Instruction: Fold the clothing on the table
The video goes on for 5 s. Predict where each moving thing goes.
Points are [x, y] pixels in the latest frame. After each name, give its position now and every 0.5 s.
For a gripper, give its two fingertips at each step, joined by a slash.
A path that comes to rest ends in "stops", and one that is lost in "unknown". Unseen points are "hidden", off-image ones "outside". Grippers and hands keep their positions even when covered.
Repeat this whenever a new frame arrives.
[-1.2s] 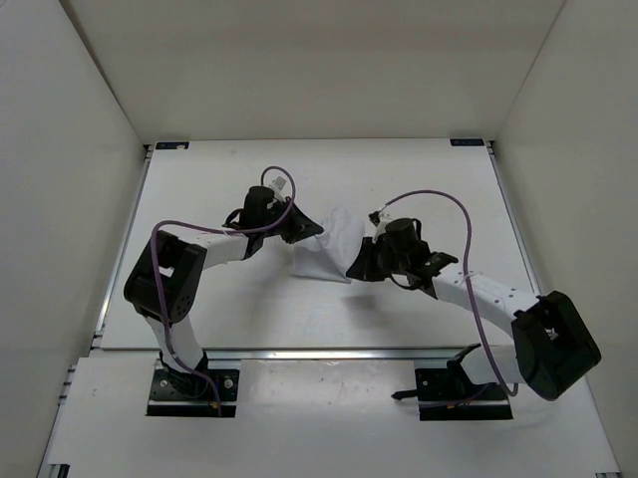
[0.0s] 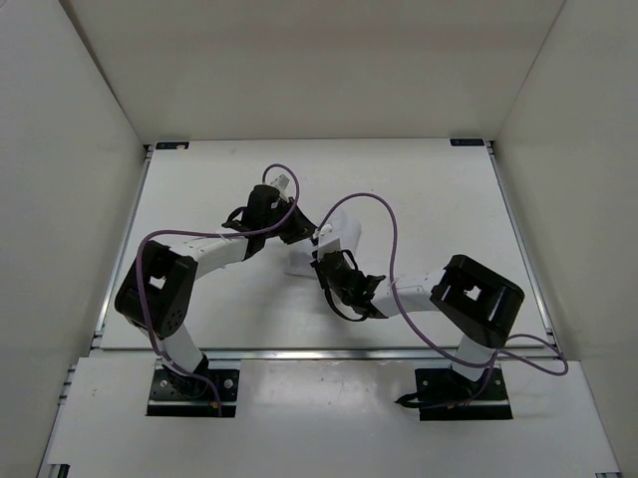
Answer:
white cloth garment: [325, 247] [322, 248] [317, 249] [313, 252] [314, 257] [315, 259] [317, 260] stops
robot's left gripper: [319, 231]/[319, 231] [315, 228]/[315, 228] [310, 227]/[310, 227] [294, 247]/[294, 247] [298, 269]/[298, 269] [298, 278]/[298, 278] [286, 269]/[301, 265] [301, 255]/[301, 255] [309, 291]/[309, 291] [298, 283]/[299, 283] [258, 238]/[289, 237]
robot's right gripper: [319, 262]/[321, 262] [321, 267]/[323, 266] [331, 269]/[333, 269] [330, 269]/[332, 269] [331, 271]/[333, 271] [335, 272]/[341, 270] [353, 242]/[355, 242] [330, 246]/[332, 245] [328, 258]/[330, 258] [335, 252]/[338, 251] [376, 209]/[407, 212]

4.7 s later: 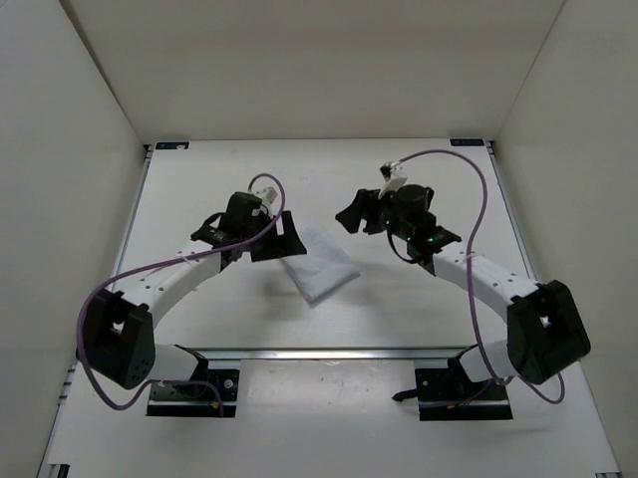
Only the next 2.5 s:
robot's left gripper: [280, 255]/[305, 251] [250, 251]/[281, 251] [270, 247]/[276, 247] [286, 251]/[286, 251] [289, 259]/[289, 259] [265, 250]/[294, 250]
robot's right gripper: [336, 216]/[357, 213] [390, 240]/[423, 243] [378, 241]/[396, 242] [329, 230]/[331, 230] [319, 233]/[321, 233] [324, 206]/[351, 203]

